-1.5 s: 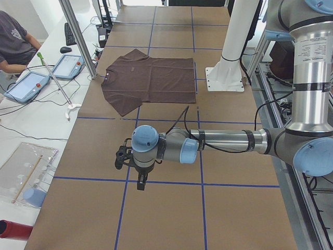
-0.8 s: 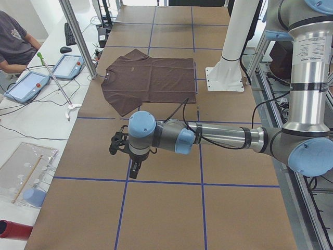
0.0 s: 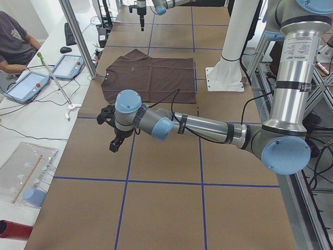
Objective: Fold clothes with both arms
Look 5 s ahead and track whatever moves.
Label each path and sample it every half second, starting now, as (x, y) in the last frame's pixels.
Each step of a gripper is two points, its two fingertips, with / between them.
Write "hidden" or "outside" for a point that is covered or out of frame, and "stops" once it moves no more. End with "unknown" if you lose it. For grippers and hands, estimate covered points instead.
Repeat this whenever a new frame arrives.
robot's left gripper: (116, 150)/(127, 135) (114, 143)/(125, 129) (113, 141)/(124, 127) (114, 140)/(125, 126) (114, 139)/(125, 125) (114, 139)/(125, 125) (113, 138)/(124, 123) (112, 138)/(123, 124) (112, 138)/(123, 124) (112, 138)/(123, 124) (110, 136)/(119, 121)
robot's right gripper: (144, 31)/(143, 27) (138, 44)/(138, 40) (137, 50)/(138, 44) (135, 52)/(135, 46) (135, 52)/(136, 47) (136, 53)/(136, 48) (136, 53)/(136, 51) (133, 51)/(133, 51) (131, 56)/(131, 56) (132, 63)/(132, 63) (133, 65)/(133, 60)

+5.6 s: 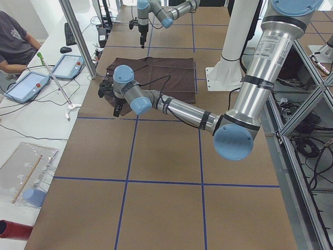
robot's left gripper: (118, 114)/(122, 100) (119, 109)/(121, 97) (118, 114)/(119, 103) (120, 115)/(121, 105) (120, 117)/(122, 106) (120, 117)/(122, 107) (120, 116)/(121, 109) (120, 114)/(121, 111) (121, 112)/(121, 112) (121, 106)/(121, 106) (122, 90)/(122, 90)
robot's right gripper: (144, 48)/(146, 42) (152, 41)/(154, 36) stops

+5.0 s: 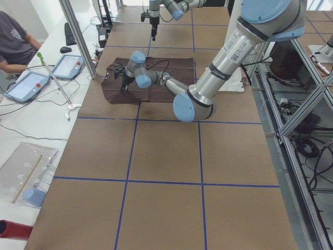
robot's left gripper: (122, 90)/(122, 90) (125, 82)/(125, 82) (125, 79)/(125, 79) (127, 80)/(126, 77) (133, 81)/(132, 71) (142, 79)/(143, 68) (149, 74)/(150, 63) stops
robot's right gripper: (154, 41)/(156, 36) (154, 42)/(156, 36) (155, 42)/(156, 36) (155, 42)/(156, 36) (157, 42)/(158, 37) (169, 50)/(171, 45) (187, 60)/(188, 55) (192, 62)/(194, 57) stops

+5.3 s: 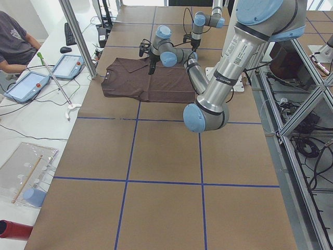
brown T-shirt: (149, 80) (149, 80) (149, 80) (149, 80) (150, 80) (150, 80) (150, 80) (151, 80) (153, 80) (160, 79) (168, 78)
robot's left gripper: (150, 74)/(151, 64) (150, 75)/(151, 64) (166, 82)/(165, 71) (185, 90)/(181, 81) (192, 100)/(186, 92) (195, 105)/(190, 96) (195, 105)/(190, 97) (194, 104)/(191, 100) (193, 101)/(193, 100) (194, 95)/(194, 95) (209, 86)/(209, 86)
robot's right gripper: (192, 60)/(193, 59) (192, 59)/(192, 59) (191, 57)/(191, 57) (191, 57)/(191, 57) (191, 57)/(191, 57) (191, 57)/(191, 57) (191, 57)/(191, 56) (191, 56)/(191, 56) (191, 56)/(191, 56) (192, 53)/(192, 53) (204, 49)/(204, 48)

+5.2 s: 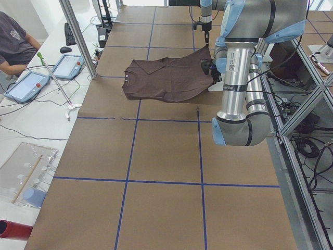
brown T-shirt: (170, 78) (165, 79) (160, 80) (156, 79) (153, 79) (150, 80) stops
robot's left gripper: (214, 84)/(213, 84) (210, 81)/(209, 81) (187, 81)/(187, 80) (164, 84)/(164, 83) (149, 90)/(149, 90) (138, 92)/(138, 92) (133, 95)/(133, 94) (133, 97)/(133, 97) (133, 96)/(133, 96) (133, 96)/(133, 94) (133, 94)/(134, 83)
robot's right gripper: (207, 47)/(207, 47) (201, 45)/(201, 45) (184, 47)/(184, 47) (164, 48)/(164, 47) (150, 46)/(151, 46) (145, 48)/(145, 48) (140, 50)/(140, 50) (137, 52)/(137, 52) (137, 52)/(137, 52) (137, 52)/(137, 51) (143, 52)/(144, 49)

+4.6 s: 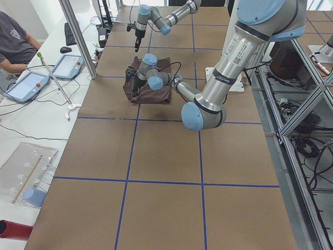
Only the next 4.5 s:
brown T-shirt: (148, 81) (148, 81) (148, 81) (148, 81) (151, 78) (156, 75) (162, 71) (170, 68) stops
robot's left gripper: (133, 96)/(133, 92) (133, 93)/(133, 82) (133, 92)/(135, 81) (134, 89)/(136, 78) (134, 88)/(136, 77) (135, 86)/(137, 75) (137, 83)/(139, 71) (146, 82)/(147, 70) (166, 87)/(163, 76) (179, 90)/(174, 81)
robot's right gripper: (137, 53)/(138, 51) (146, 52)/(148, 48) (163, 56)/(163, 52) (166, 61)/(165, 57) (166, 61)/(166, 59) (171, 55)/(171, 55) (190, 49)/(190, 49) (197, 50)/(196, 49) (185, 47)/(184, 44) (182, 46)/(181, 43)

